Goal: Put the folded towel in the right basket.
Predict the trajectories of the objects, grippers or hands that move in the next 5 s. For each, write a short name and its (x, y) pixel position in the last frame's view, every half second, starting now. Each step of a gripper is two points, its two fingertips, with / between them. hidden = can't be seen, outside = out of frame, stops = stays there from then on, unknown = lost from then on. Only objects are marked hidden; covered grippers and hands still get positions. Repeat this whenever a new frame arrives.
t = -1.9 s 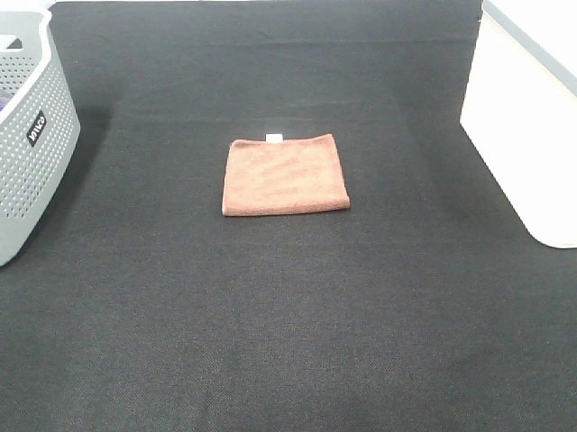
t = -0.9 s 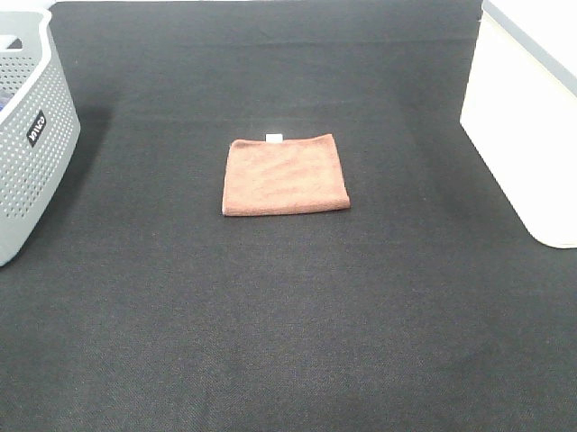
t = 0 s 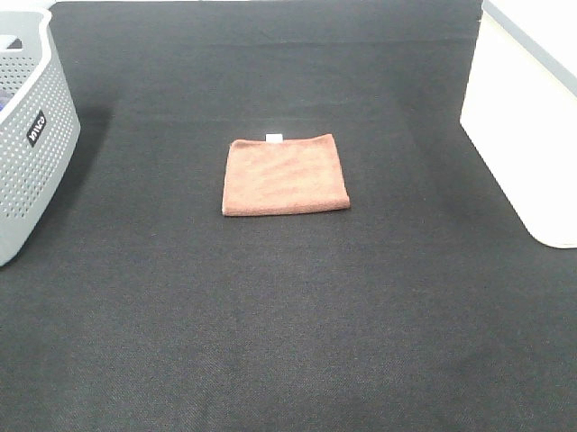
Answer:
black robot gripper: outside outside outside outside outside outside (510, 41)/(574, 49) (432, 54)/(488, 58) (349, 94)/(394, 101) (326, 135)/(364, 148) (325, 162)/(361, 175)

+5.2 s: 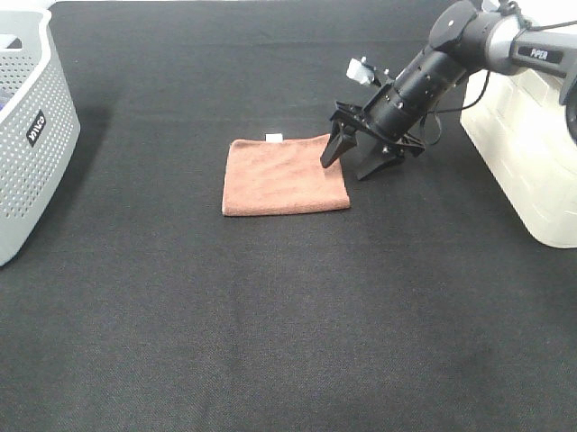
folded orange towel: (285, 176) (285, 176) (312, 143) (346, 102) (380, 60) (474, 24) hidden hidden hidden hidden hidden
black robot gripper: (324, 166)/(360, 178) (319, 173)/(344, 174) (339, 128)/(357, 126) (365, 70)/(377, 67) (390, 12)/(398, 8) outside outside outside outside outside outside

